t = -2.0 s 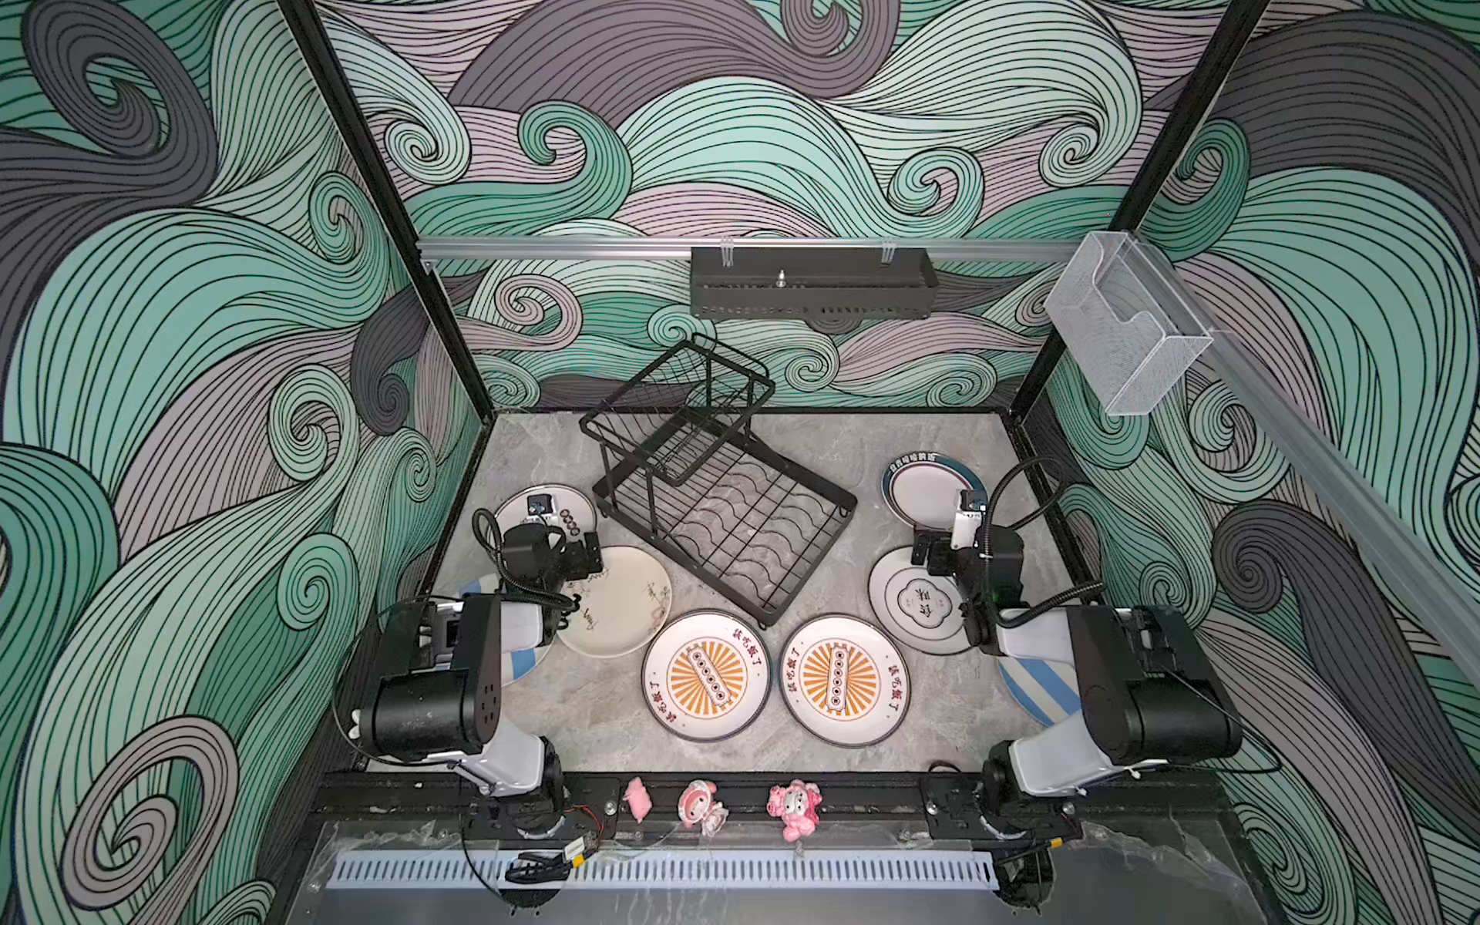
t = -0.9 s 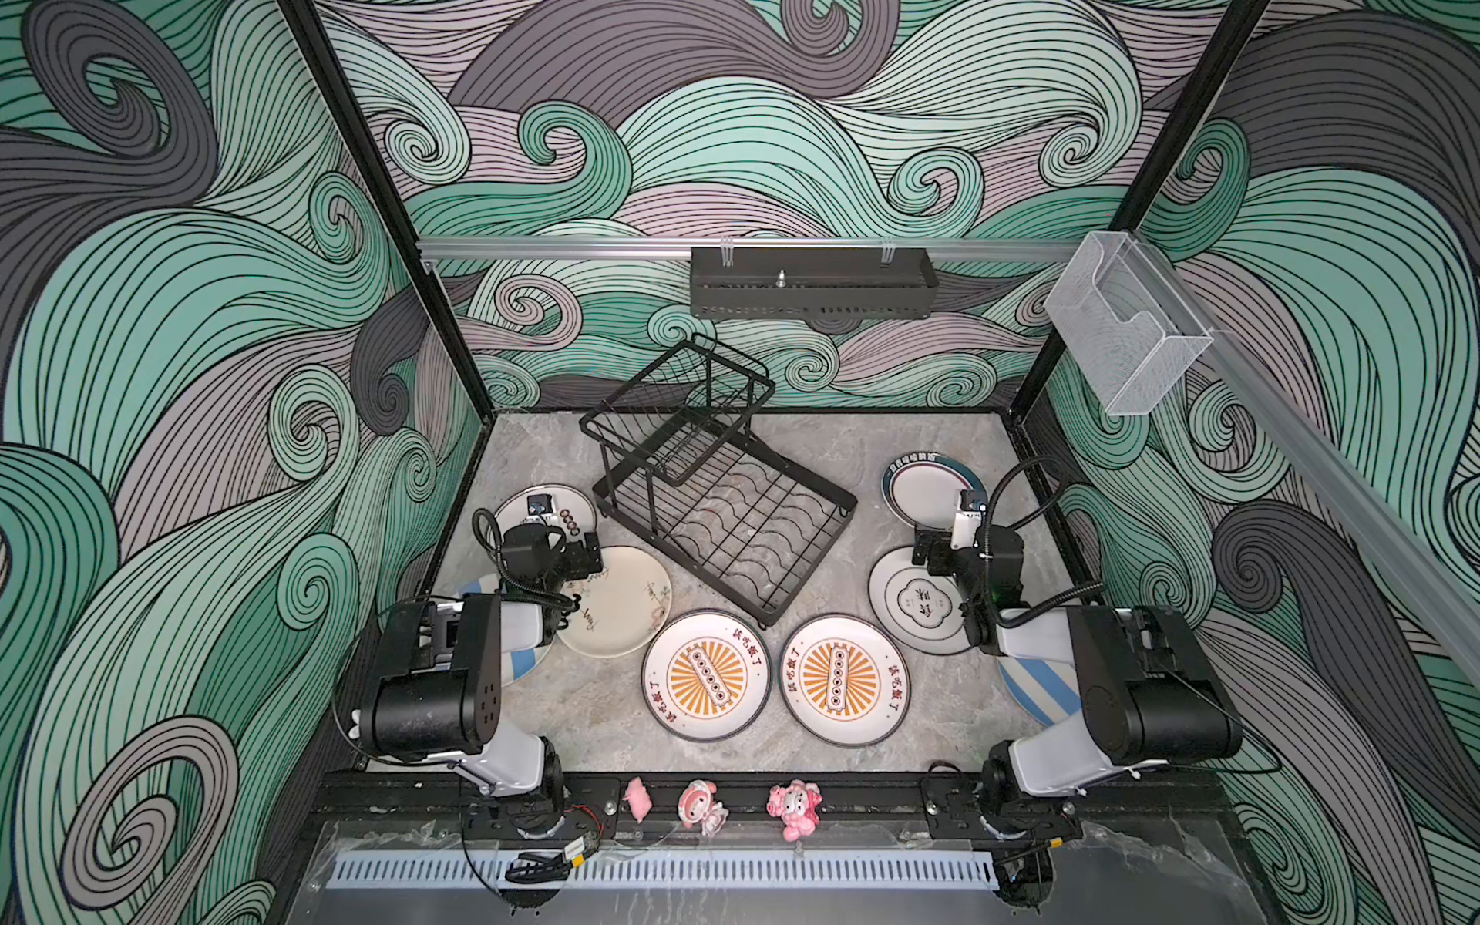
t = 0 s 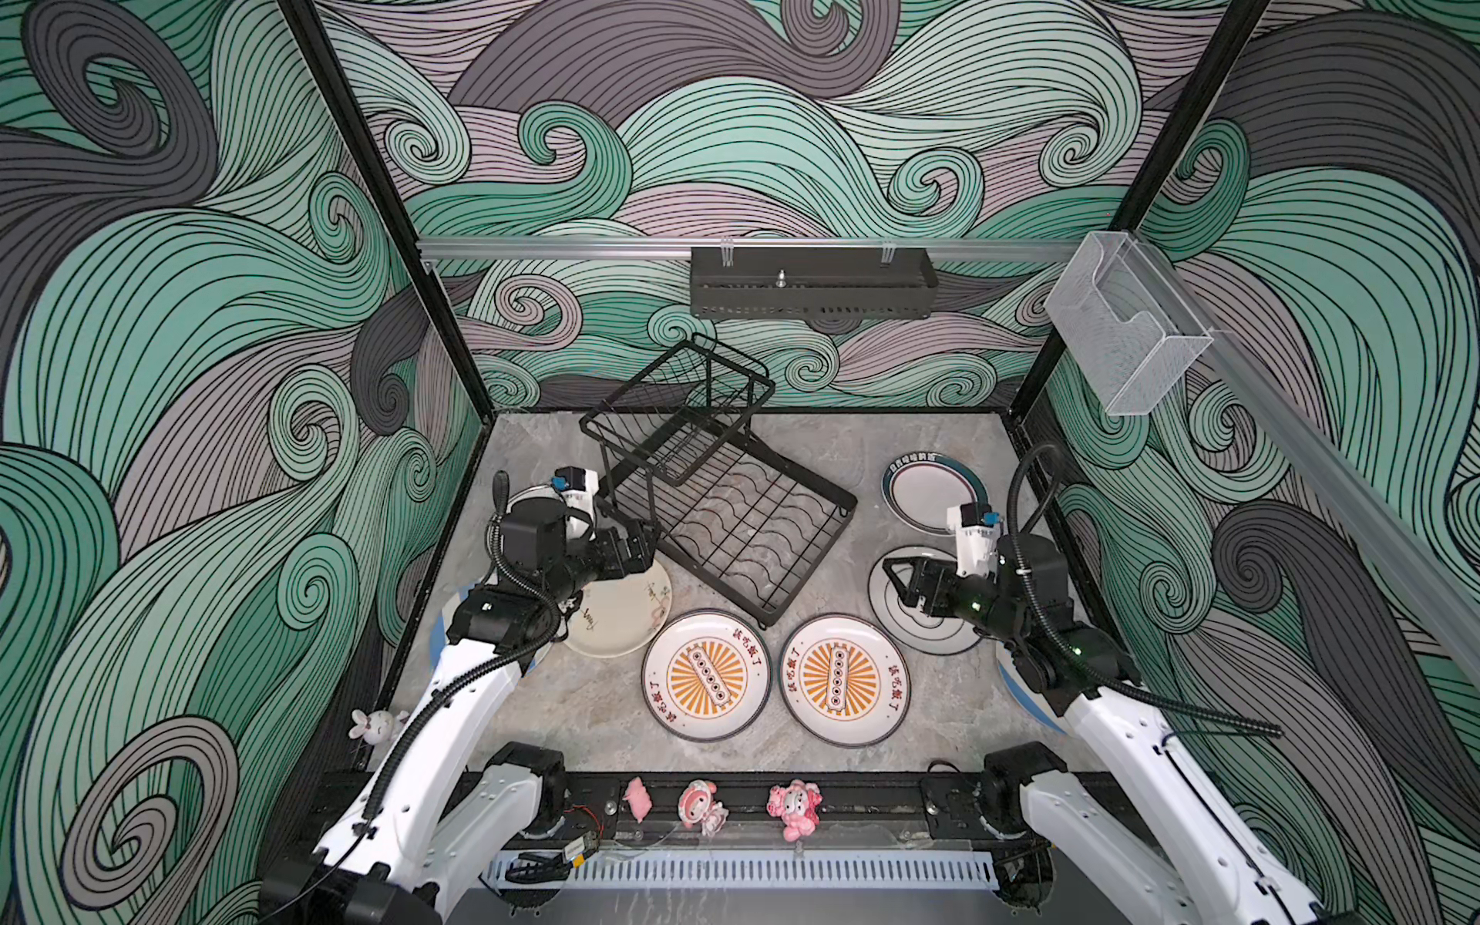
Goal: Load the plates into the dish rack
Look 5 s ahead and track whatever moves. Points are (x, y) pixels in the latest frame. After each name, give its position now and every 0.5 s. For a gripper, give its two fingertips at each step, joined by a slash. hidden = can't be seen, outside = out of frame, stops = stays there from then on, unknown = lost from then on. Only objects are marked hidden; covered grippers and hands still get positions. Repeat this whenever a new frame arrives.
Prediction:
orange sunburst plate: (844, 680) (844, 680) (844, 680) (844, 680) (844, 680) (840, 674) (845, 669) (859, 642) (857, 556) (826, 432) (785, 343)
left gripper: (652, 530)/(652, 557) (664, 573)/(654, 604) (668, 582)/(657, 608) (670, 584)/(658, 609) (673, 587)/(661, 610) (675, 589)/(663, 610) (675, 590)/(664, 610) (672, 579)/(660, 601) (648, 544)/(642, 569) (635, 530)/(632, 553) (638, 530)/(634, 553)
right gripper: (883, 562)/(902, 601) (890, 650)/(909, 678) (886, 672)/(907, 693) (885, 675)/(904, 694) (888, 675)/(904, 694) (890, 677)/(901, 690) (896, 672)/(905, 684) (912, 643)/(921, 654) (908, 545)/(916, 559) (877, 421)/(884, 435) (832, 342)/(839, 355)

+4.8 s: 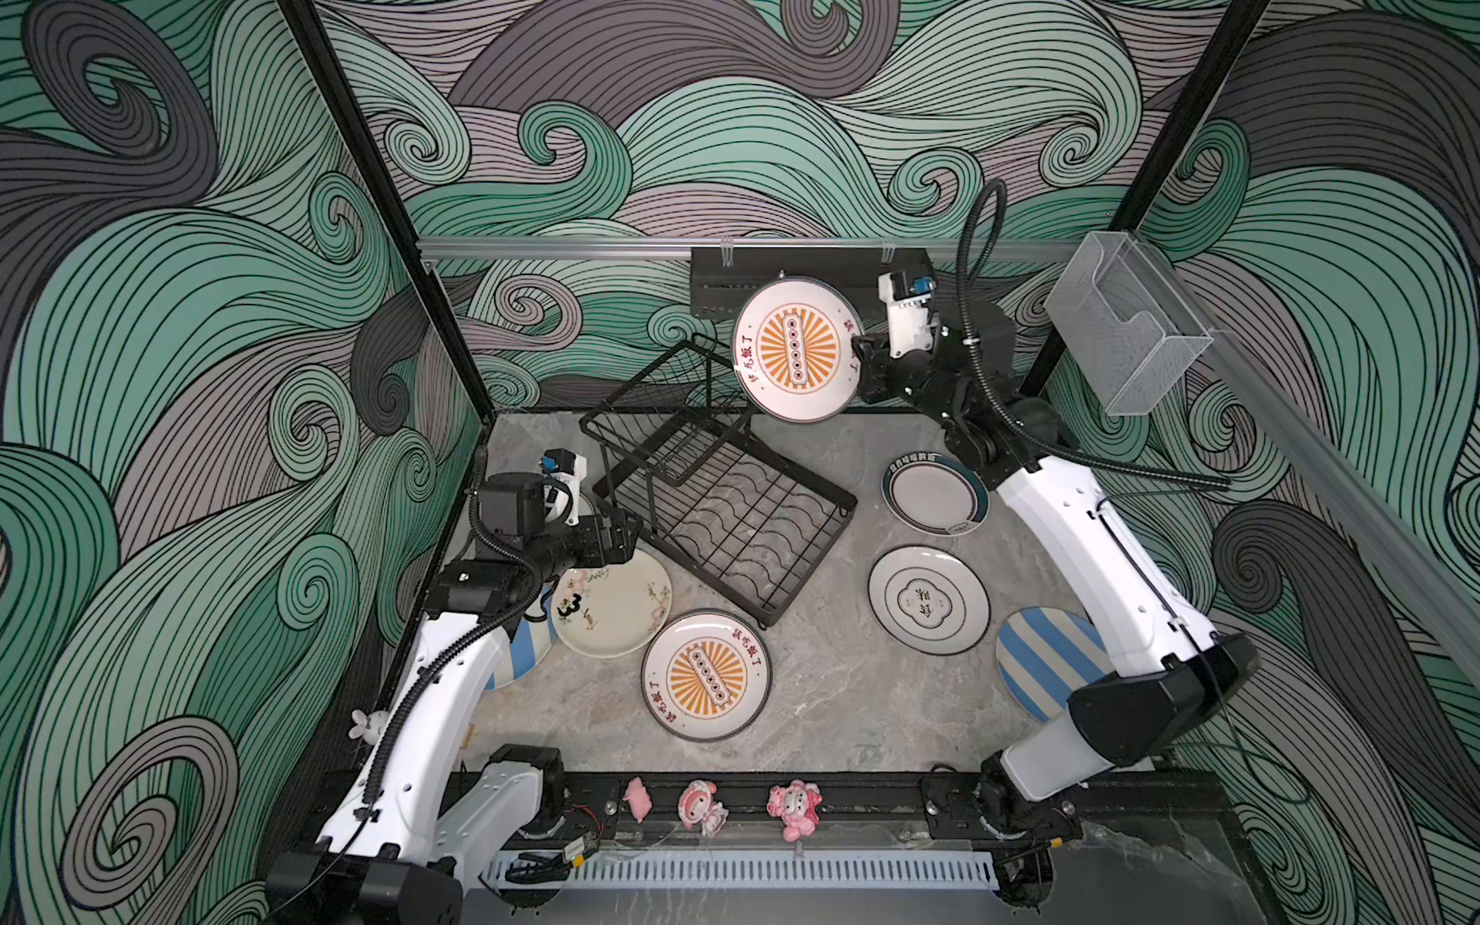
orange sunburst plate: (798, 349) (765, 335) (732, 320) (716, 321) (710, 333) (705, 343) stops
left gripper: (638, 530)/(634, 553) (638, 530)/(634, 553) (638, 530)/(634, 553) (638, 530)/(634, 553) (638, 530)/(634, 553) (638, 530)/(634, 553) (638, 530)/(634, 553) (638, 530)/(634, 553) (639, 530)/(635, 555) (642, 540)/(637, 567) (651, 574)/(644, 601)
right gripper: (851, 342)/(858, 356) (803, 342)/(811, 354) (755, 342)/(763, 352) (733, 349)/(742, 357) (728, 359)/(737, 367) (723, 368)/(732, 375) (721, 368)/(734, 375) (730, 358)/(748, 371) (752, 371)/(773, 398) (790, 459)/(813, 497) (809, 592)/(839, 624)

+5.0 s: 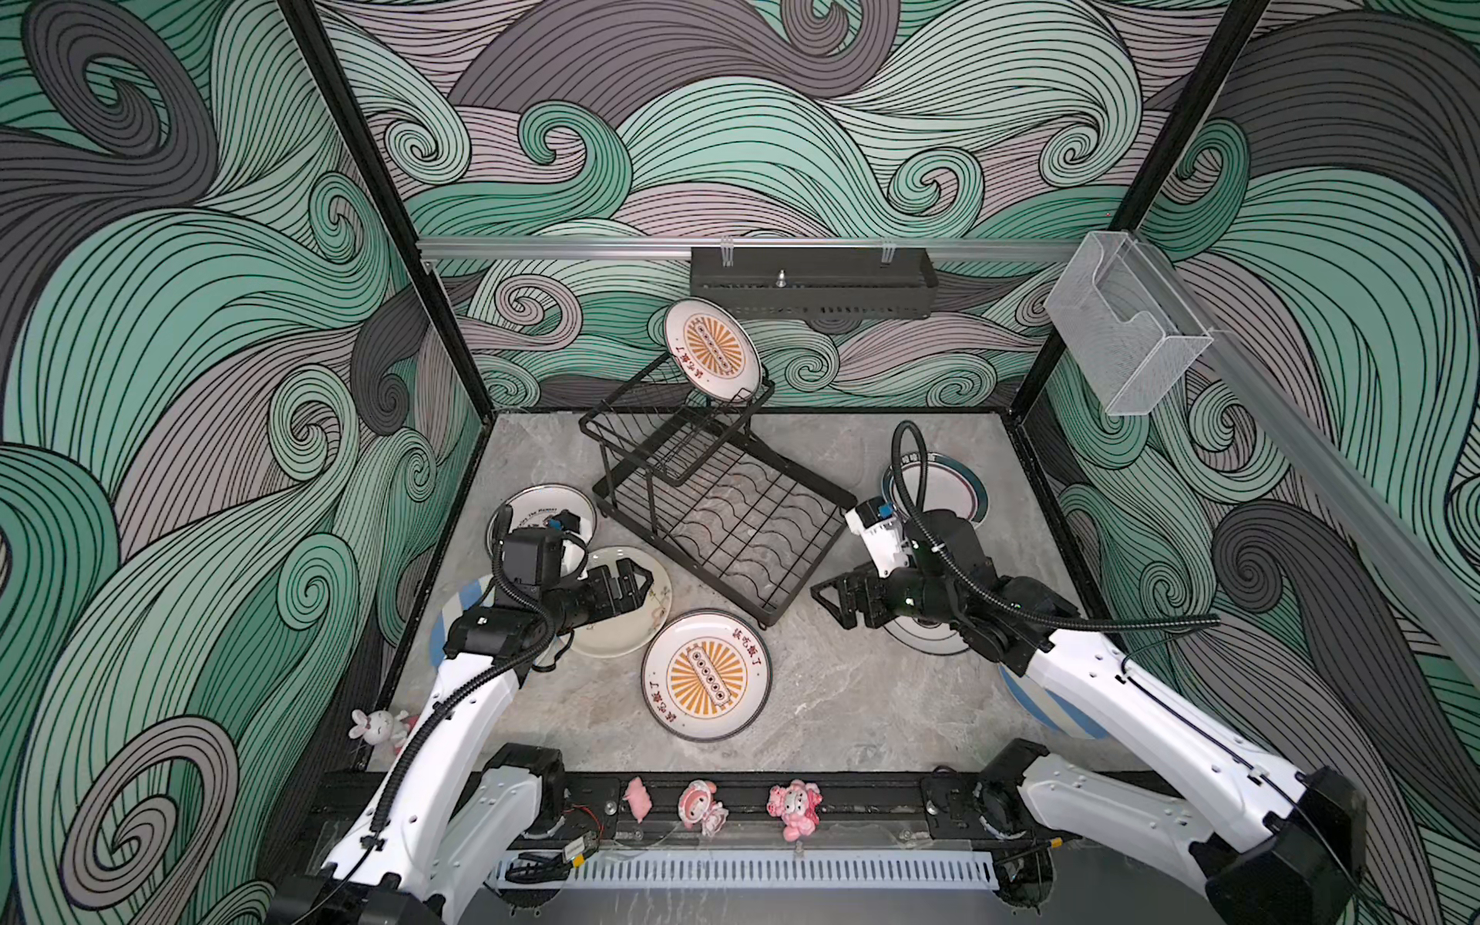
orange sunburst plate: (705, 675) (705, 675) (705, 675) (705, 675) (705, 675) (707, 675) (710, 676) (714, 679) (725, 680) (758, 660) (777, 583)
left gripper: (650, 571)/(643, 599) (661, 608)/(652, 632) (672, 633)/(661, 654) (684, 645)/(672, 666) (692, 653)/(680, 672) (695, 658)/(684, 675) (699, 663)/(688, 678) (704, 669)/(692, 683) (709, 666)/(697, 681) (709, 633)/(698, 652) (685, 583)/(676, 605)
right gripper: (809, 590)/(839, 622) (800, 632)/(828, 659) (781, 656)/(807, 677) (770, 661)/(793, 680) (758, 661)/(781, 678) (744, 656)/(765, 671) (746, 661)/(764, 674) (756, 669)/(769, 680) (773, 670)/(782, 680) (808, 657)/(817, 668) (829, 583)/(838, 596)

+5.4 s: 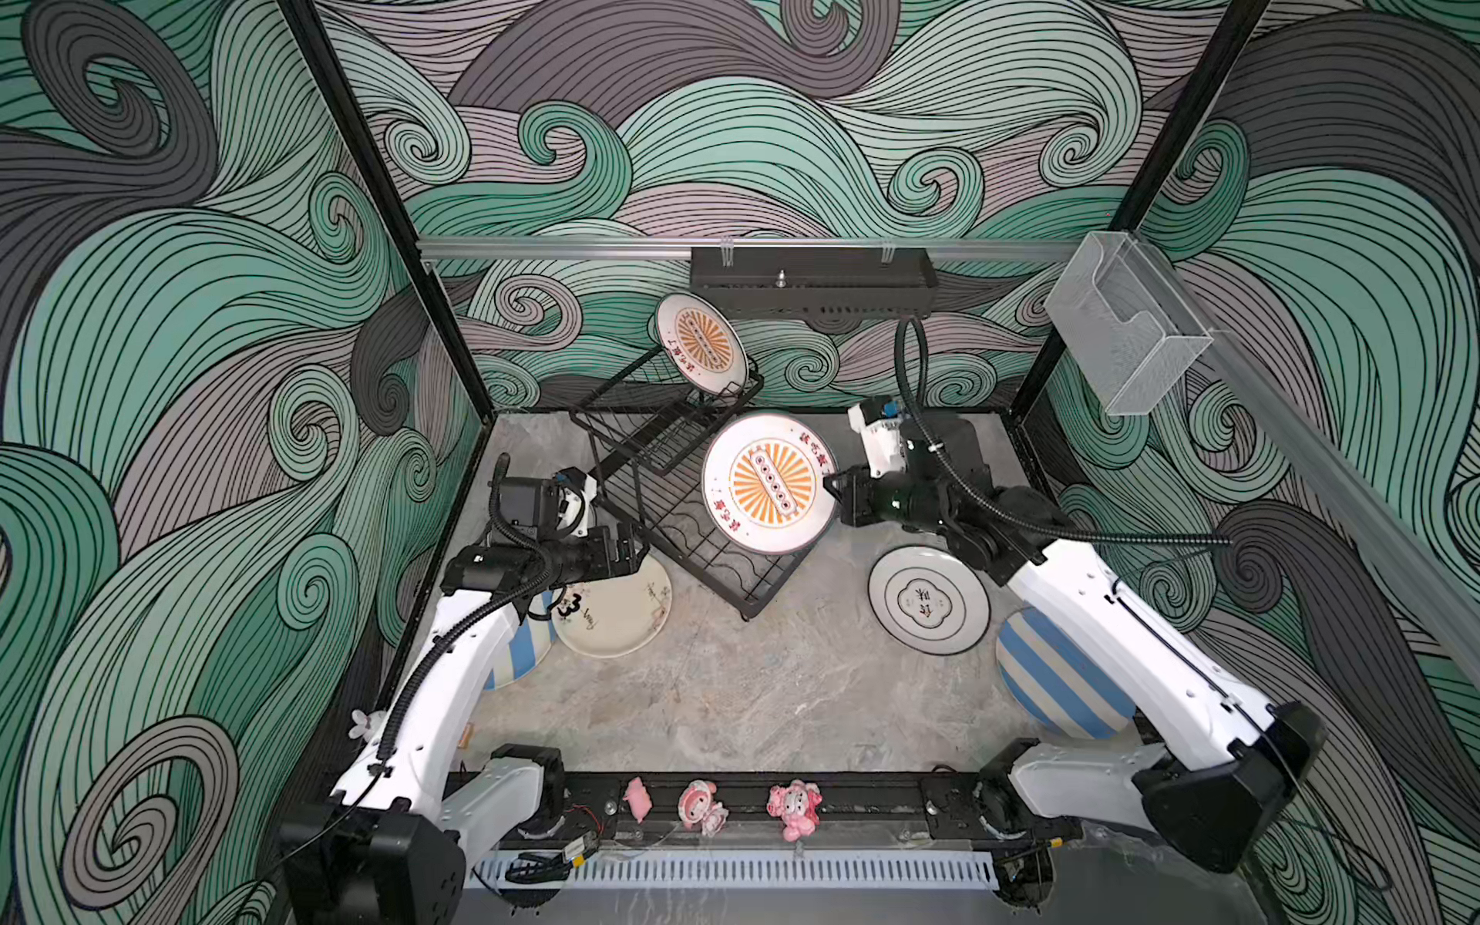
orange sunburst plate: (770, 483) (739, 413) (708, 343) (695, 320) (693, 330) (691, 337) (691, 342) stops
right gripper: (823, 479)/(832, 493) (781, 423)/(790, 435) (738, 367)/(748, 377) (718, 350)/(727, 360) (713, 358)/(723, 368) (711, 364)/(720, 373) (709, 368)/(718, 377) (706, 372)/(715, 380) (703, 374)/(713, 381) (700, 372)/(718, 379) (728, 355)/(746, 379)

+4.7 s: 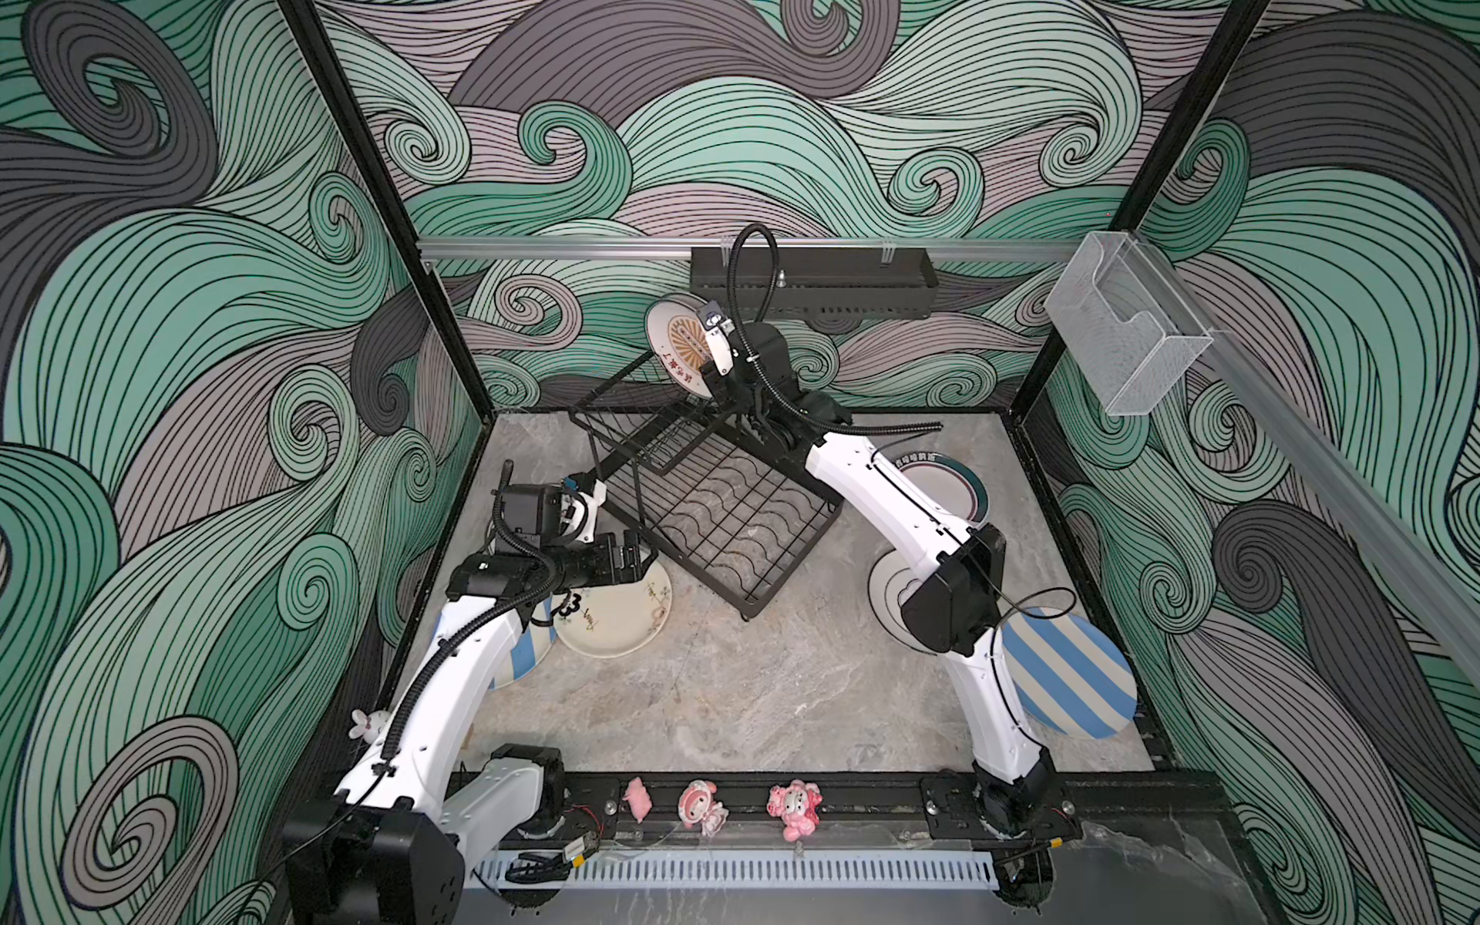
white plate with black emblem: (930, 599) (930, 599) (930, 599) (930, 599) (930, 599) (930, 599) (930, 599) (917, 610) (888, 623) (852, 641) (833, 650)
left gripper: (654, 550)/(645, 571) (654, 550)/(645, 571) (658, 552)/(647, 575) (671, 563)/(658, 585) (684, 574)/(671, 595) (690, 580)/(676, 600) (691, 582)/(677, 603) (691, 585)/(678, 606) (693, 590)/(679, 611) (697, 595)/(683, 616) (708, 613)/(694, 633)
right gripper: (698, 370)/(719, 379) (747, 345)/(763, 379) (834, 443)/(848, 479) (877, 524)/(883, 560) (888, 565)/(890, 598) (876, 576)/(876, 607) (861, 584)/(855, 614) (841, 591)/(834, 622) (818, 615)/(808, 640) (786, 634)/(773, 657) (809, 625)/(816, 650)

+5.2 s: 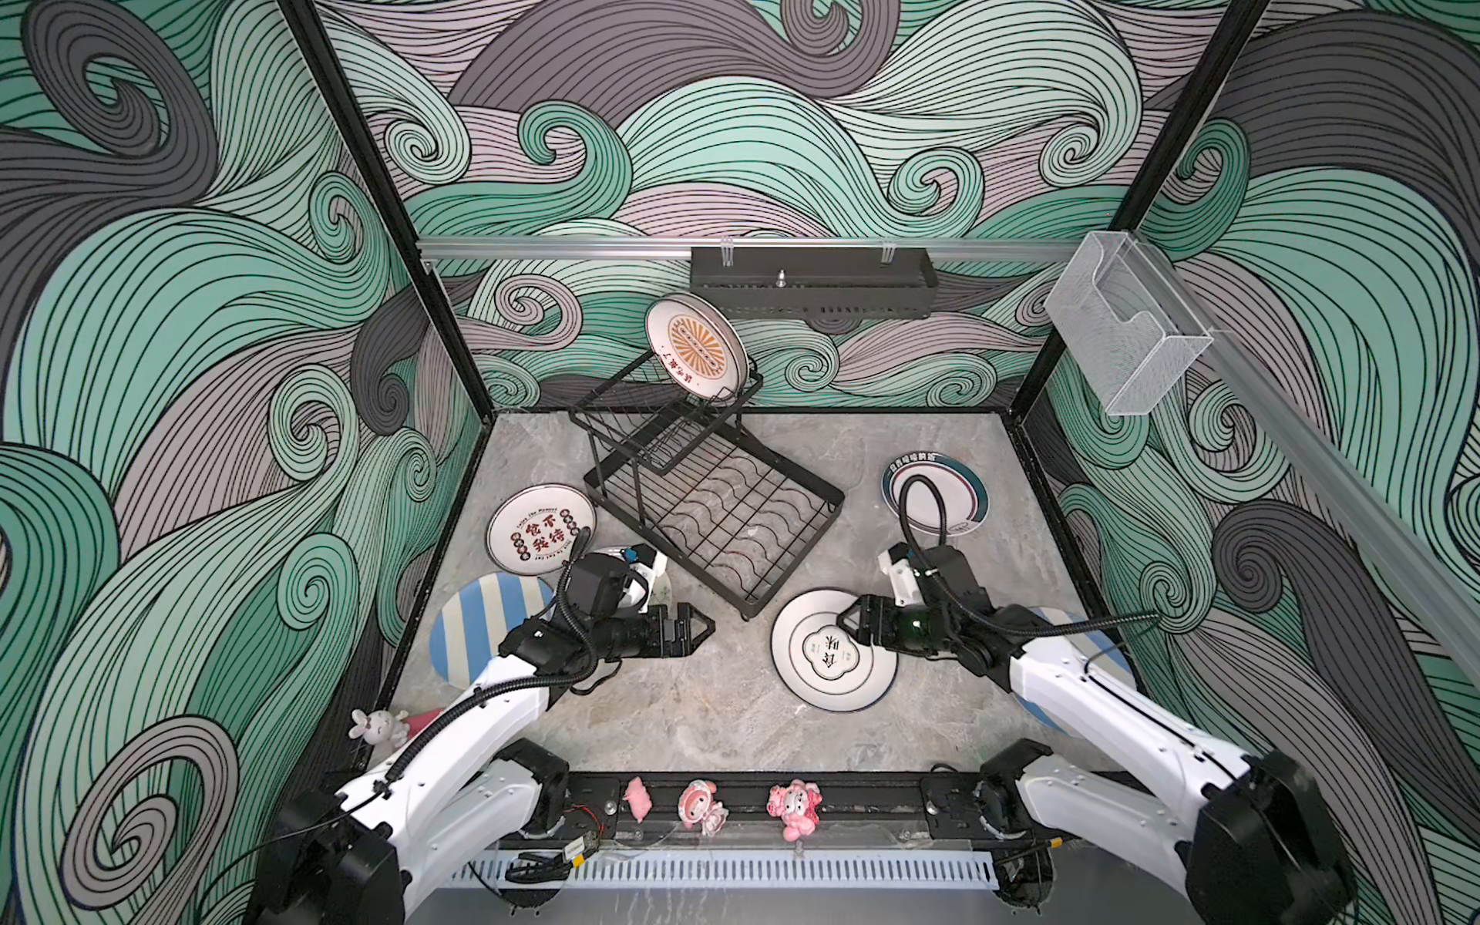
white plate with black emblem: (832, 650) (832, 650) (832, 650) (832, 650) (830, 647) (832, 641) (839, 585) (822, 466) (739, 371) (685, 344) (691, 323)
left gripper: (715, 624)/(701, 643) (730, 637)/(716, 653) (745, 650)/(731, 664) (749, 638)/(735, 652) (749, 631)/(738, 645) (740, 610)/(731, 629) (675, 560)/(671, 583) (643, 531)/(638, 559) stops
right gripper: (835, 615)/(856, 641) (851, 630)/(874, 654) (867, 645)/(893, 668) (869, 645)/(893, 668) (876, 654)/(888, 666) (881, 647)/(890, 659) (890, 587)/(900, 599) (877, 459)/(886, 473) (792, 356)/(799, 370) (708, 358)/(718, 370) (701, 352)/(710, 364)

